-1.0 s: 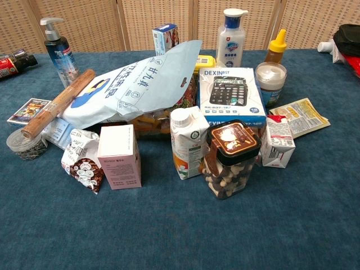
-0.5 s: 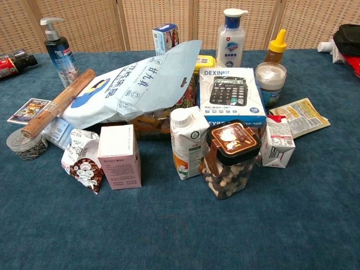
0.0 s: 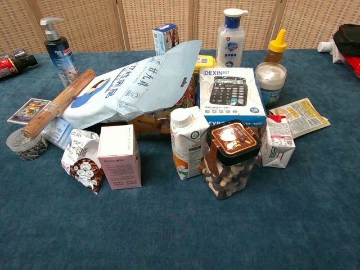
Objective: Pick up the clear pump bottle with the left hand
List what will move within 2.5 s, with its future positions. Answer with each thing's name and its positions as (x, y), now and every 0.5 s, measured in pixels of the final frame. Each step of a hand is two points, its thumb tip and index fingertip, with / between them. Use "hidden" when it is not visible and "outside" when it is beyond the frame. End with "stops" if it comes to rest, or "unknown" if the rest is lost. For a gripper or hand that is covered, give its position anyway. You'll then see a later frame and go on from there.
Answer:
clear pump bottle with dark label: (61, 55) (61, 55) (64, 58) (72, 65) (46, 41) (7, 7)
wooden rolling pin: (58, 104) (58, 104) (61, 104) (67, 104) (46, 104) (58, 102)
left robot hand: outside (35, 70)/(13, 29) (68, 66)/(47, 36) (102, 64)/(85, 53) (80, 34)/(62, 24) outside

